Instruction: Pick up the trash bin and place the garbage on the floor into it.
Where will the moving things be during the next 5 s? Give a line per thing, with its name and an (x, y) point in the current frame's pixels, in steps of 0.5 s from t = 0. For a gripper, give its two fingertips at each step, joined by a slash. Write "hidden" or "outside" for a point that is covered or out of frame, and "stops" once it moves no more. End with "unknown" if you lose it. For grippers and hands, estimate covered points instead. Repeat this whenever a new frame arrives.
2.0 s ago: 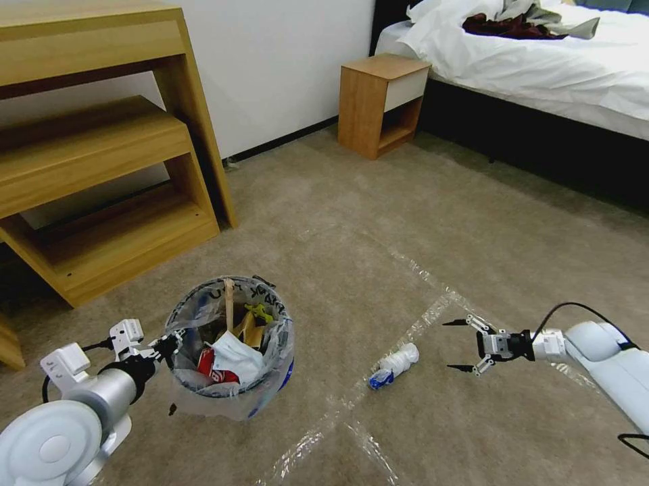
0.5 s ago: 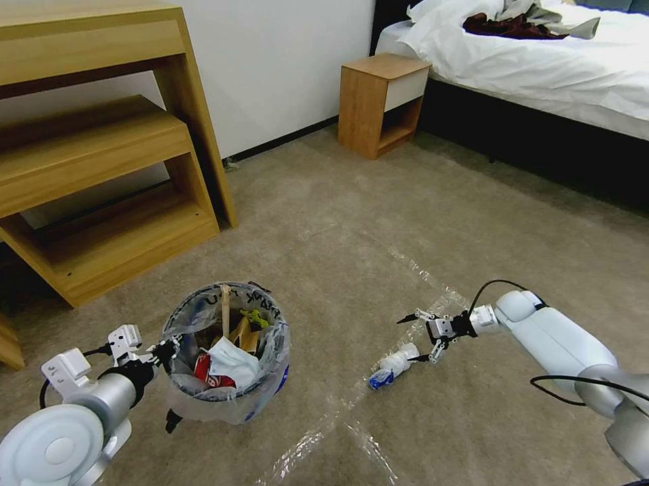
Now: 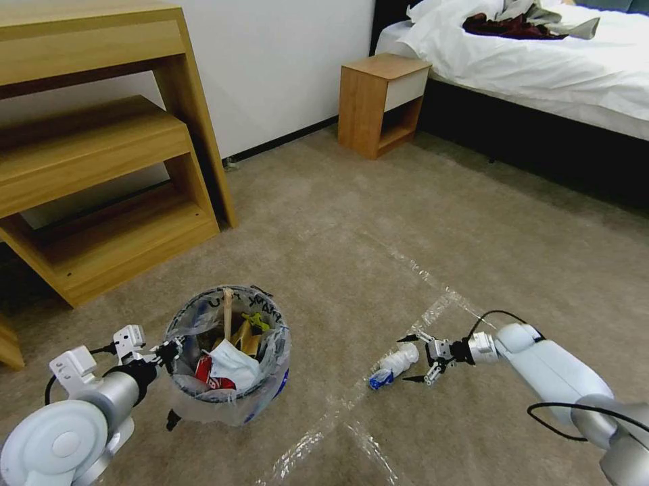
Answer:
white and blue crumpled wrapper: (394, 366) (394, 366) (394, 366) (394, 366) (394, 366) (394, 366) (390, 362) (386, 358) (383, 357) (380, 354) (378, 350)
robot's right gripper: (399, 339)/(406, 376) (414, 341)/(410, 374) (416, 336)/(410, 368) (410, 340)/(402, 371) (401, 346)/(394, 377) (402, 350)/(393, 380) (398, 346)/(385, 373) (395, 341)/(381, 366) (387, 338)/(375, 362) (381, 343)/(376, 353) (373, 342)/(373, 342)

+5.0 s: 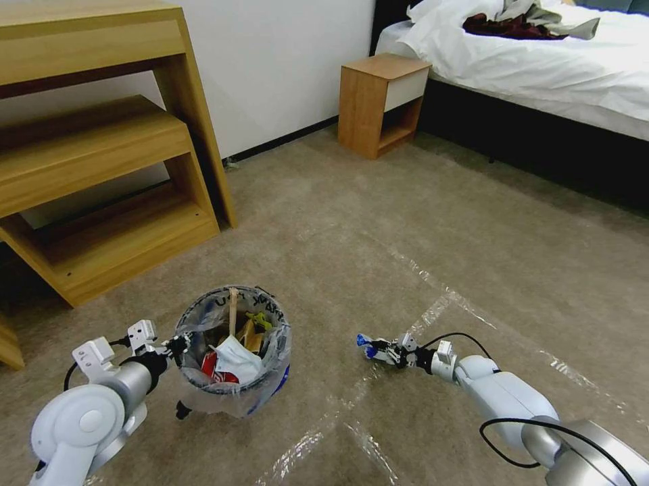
trash bin with plastic liner: (234, 351) (235, 348) (237, 346) (239, 347) (241, 344) stops
white and blue crumpled wrapper: (378, 350) (378, 322) (378, 274) (366, 209) (316, 179) (242, 175) (226, 227) (210, 279) (219, 301) (225, 316) (220, 318)
robot's left gripper: (193, 331)/(193, 331) (195, 330)/(195, 329) (196, 326)/(197, 326) (198, 327)/(198, 327) (202, 324)/(202, 324) (201, 320)/(202, 320) stops
robot's right gripper: (373, 342)/(373, 342) (369, 337)/(369, 338) (376, 275)/(376, 275) (379, 188)/(379, 188) (330, 137)/(330, 137) (249, 142)/(249, 142) (193, 218)/(193, 218) (200, 261)/(200, 261) (212, 284)/(212, 284) (220, 299)/(220, 299) (226, 296)/(224, 311)

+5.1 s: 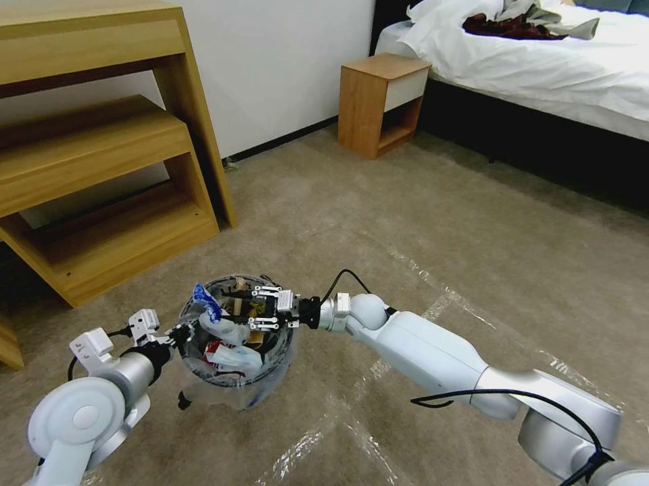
white and blue crumpled wrapper: (219, 318) (217, 315) (211, 315) (207, 315) stops
robot's left gripper: (198, 319)/(198, 319) (198, 318)/(198, 318) (192, 319)/(192, 319) (186, 320)/(187, 320) stops
robot's right gripper: (228, 295)/(224, 316) (239, 262)/(232, 310) (287, 157)/(262, 204) (400, 147)/(359, 162) (458, 197)/(412, 201) (497, 249)/(444, 248) (486, 273)/(433, 272) (474, 278)/(423, 277) (472, 277)/(422, 277) (462, 277)/(412, 278) (459, 278)/(410, 279)

